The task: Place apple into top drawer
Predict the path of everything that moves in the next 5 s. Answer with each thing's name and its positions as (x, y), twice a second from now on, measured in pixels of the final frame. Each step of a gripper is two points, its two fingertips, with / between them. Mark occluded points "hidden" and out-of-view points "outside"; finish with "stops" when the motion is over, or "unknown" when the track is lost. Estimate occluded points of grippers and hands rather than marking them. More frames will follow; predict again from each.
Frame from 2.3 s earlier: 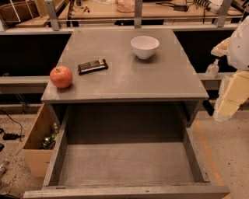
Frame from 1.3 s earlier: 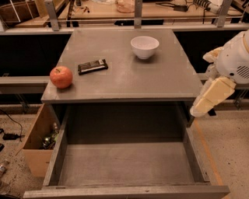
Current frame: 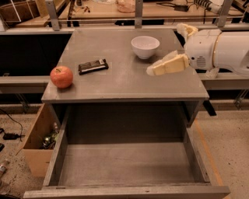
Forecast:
robot gripper with yellow fingers: (148, 72)/(178, 26) (131, 73)/(159, 29) (114, 74)/(140, 31) (95, 76)/(121, 36) (75, 81)/(100, 45) (61, 85)/(85, 48) (53, 89)/(76, 53) (54, 90)/(77, 58) (54, 87)/(70, 63) (54, 84)/(63, 68) (53, 84)/(62, 68)

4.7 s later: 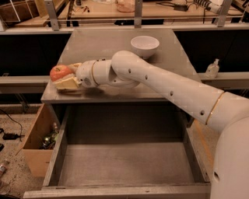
red apple: (61, 75) (60, 76) (62, 73) (72, 76) (87, 87) (104, 120) (115, 143) (119, 145) (117, 140) (113, 136) (109, 136)
robot gripper with yellow fingers: (54, 84)/(63, 68) (52, 84)/(62, 68) (54, 82)/(64, 66) (64, 85)/(74, 67) (79, 99)/(90, 79) (96, 132)/(106, 110) (107, 155)/(117, 134) (112, 156)/(120, 136) (111, 150)/(118, 131) (108, 146)/(115, 128) (104, 146)/(110, 128)

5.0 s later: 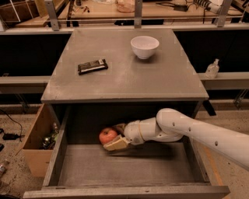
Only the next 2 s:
robot gripper with yellow fingers: (104, 146)/(110, 128) (104, 146)/(110, 128) (103, 147)/(109, 128) (104, 150)/(110, 127) (106, 159)/(115, 121)

